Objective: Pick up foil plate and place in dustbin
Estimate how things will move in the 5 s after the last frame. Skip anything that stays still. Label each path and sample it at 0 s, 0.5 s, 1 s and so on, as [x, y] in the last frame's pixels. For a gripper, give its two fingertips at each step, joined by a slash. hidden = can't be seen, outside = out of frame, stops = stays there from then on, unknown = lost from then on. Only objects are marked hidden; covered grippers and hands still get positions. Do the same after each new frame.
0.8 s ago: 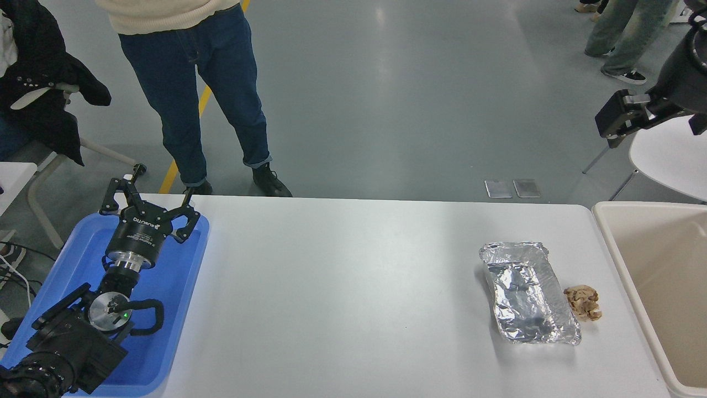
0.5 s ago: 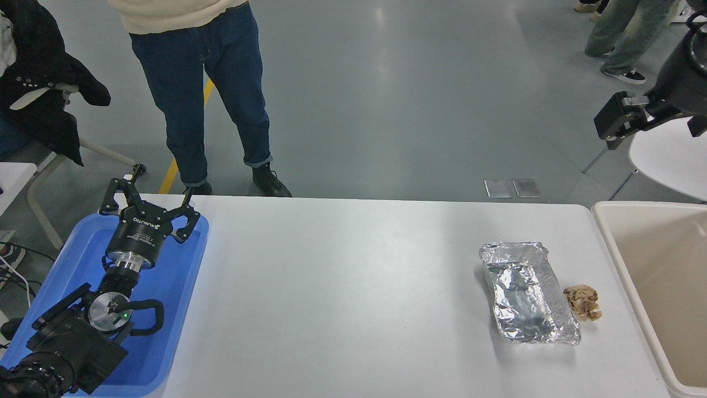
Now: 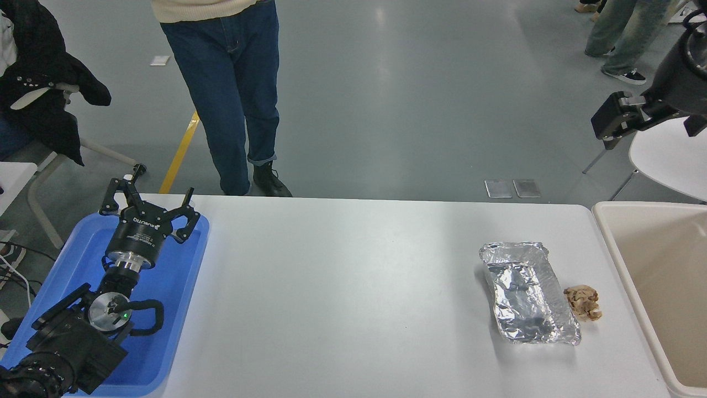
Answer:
robot's right gripper: [614, 140]/[691, 129] [615, 142]/[692, 131] [620, 147]/[697, 136] [608, 196]/[679, 188] [580, 261]/[638, 259] [564, 294]/[616, 292] [558, 318]/[608, 319] [558, 319]/[606, 322] [558, 320]/[581, 323] [565, 319]/[565, 319] [550, 324]/[550, 324]

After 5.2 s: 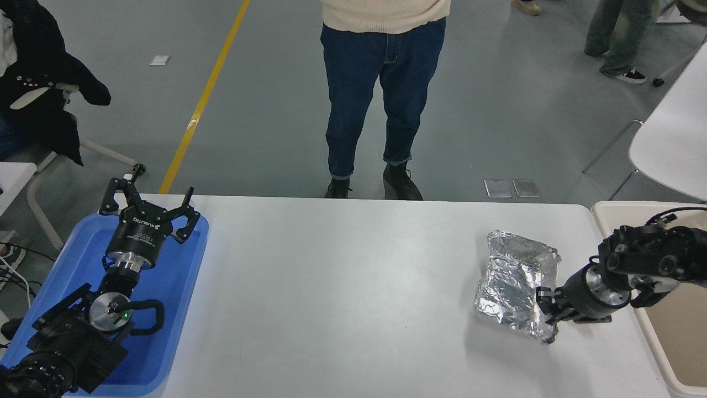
foil plate: [518, 285] [552, 179] [607, 101] [674, 88] hidden [703, 247] [698, 276] [689, 301] hidden hidden hidden
robot's right gripper: [553, 309]/[553, 309] [594, 212]/[594, 212] [642, 116]/[642, 116] outside outside outside outside outside outside outside [656, 260]/outside

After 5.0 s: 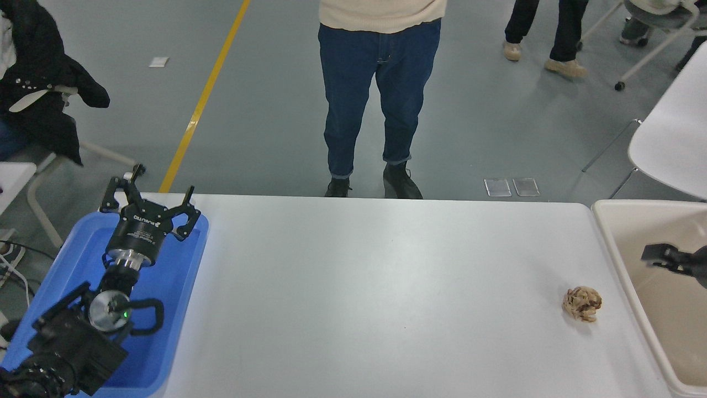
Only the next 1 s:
robot's right gripper: [656, 260]/outside [630, 240]/[698, 247] [565, 177]/[629, 171]

